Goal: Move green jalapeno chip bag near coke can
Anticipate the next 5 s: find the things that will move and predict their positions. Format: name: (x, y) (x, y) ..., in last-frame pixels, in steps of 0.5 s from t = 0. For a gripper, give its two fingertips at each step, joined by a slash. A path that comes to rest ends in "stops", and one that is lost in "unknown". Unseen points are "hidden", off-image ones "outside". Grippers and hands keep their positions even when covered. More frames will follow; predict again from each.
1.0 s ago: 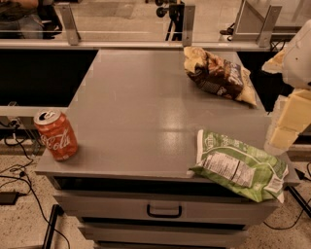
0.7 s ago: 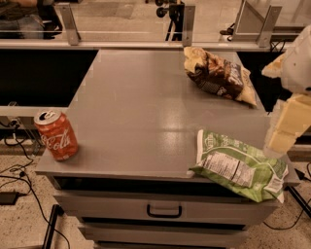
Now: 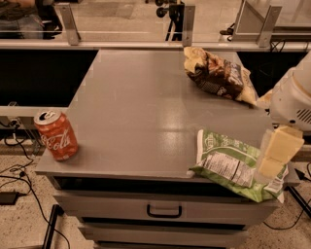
green jalapeno chip bag: (240, 165) (240, 165) (240, 165) (237, 160) (237, 159) (238, 159) (238, 146) (241, 123) (242, 115) (198, 101) (154, 87)
robot gripper with yellow fingers: (262, 180)/(255, 105) (256, 197)/(249, 126) (253, 207)/(246, 137) (244, 192)/(243, 143) (241, 184)/(242, 148) (241, 179)/(242, 154) (240, 165)/(242, 145) (243, 142)/(245, 121) (243, 134)/(245, 113) (203, 121)/(203, 100) (162, 108)/(161, 88)

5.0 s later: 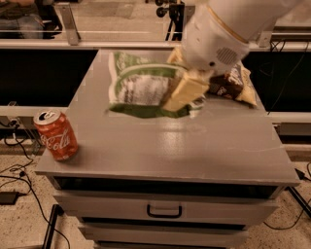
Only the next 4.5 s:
green jalapeno chip bag: (154, 87) (118, 77) (83, 68) (94, 75) (99, 88) (101, 94) (104, 92) (105, 94) (104, 94) (101, 120)
robot gripper with yellow fingers: (162, 108)/(161, 88) (129, 97)/(129, 79) (97, 87)/(97, 70) (106, 92)/(106, 76) (110, 104)/(110, 88) (112, 109)/(112, 93) (114, 106)/(115, 91) (115, 108)/(115, 93) (114, 109)/(115, 93) (116, 119)/(113, 79)

